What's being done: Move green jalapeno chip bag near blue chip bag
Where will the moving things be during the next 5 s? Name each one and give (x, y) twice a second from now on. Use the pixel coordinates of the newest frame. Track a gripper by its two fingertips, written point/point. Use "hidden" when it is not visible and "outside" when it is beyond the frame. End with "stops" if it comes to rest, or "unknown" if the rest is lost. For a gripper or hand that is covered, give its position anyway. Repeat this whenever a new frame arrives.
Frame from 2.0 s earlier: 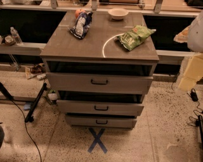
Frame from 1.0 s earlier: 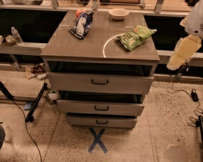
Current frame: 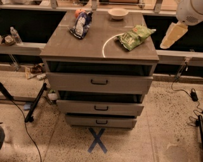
green jalapeno chip bag: (134, 37) (134, 37) (134, 37) (134, 37) (134, 37) (134, 37) (134, 37) (133, 36) (133, 31) (134, 22) (128, 12)
robot gripper: (163, 47)/(176, 3) (157, 48)/(166, 5) (149, 48)/(154, 10) (146, 46)/(152, 12) (145, 44)/(150, 14) (141, 46)/(146, 17) (137, 47)/(142, 20) (135, 42)/(138, 30) (135, 34)/(136, 29) (135, 26)/(136, 21) (129, 16)/(130, 11)

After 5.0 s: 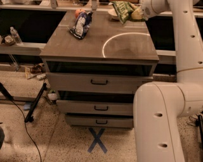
green jalapeno chip bag: (128, 12) (121, 10) (119, 11) (116, 14) (110, 14) (104, 14) (99, 17) (94, 29) (93, 33) stops
robot gripper: (129, 16)/(130, 11) (122, 15)/(123, 9) (120, 15)/(121, 10) (117, 18)/(118, 13) (111, 18)/(112, 13) (104, 18)/(106, 13) (99, 21)/(101, 16) (93, 32)/(95, 27) (85, 34)/(95, 24) (85, 31)/(101, 17) (101, 22)/(114, 9)

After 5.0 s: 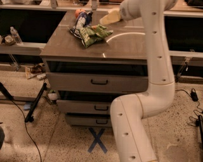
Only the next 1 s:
robot gripper: (101, 22)/(114, 9) (112, 12)/(124, 1) outside

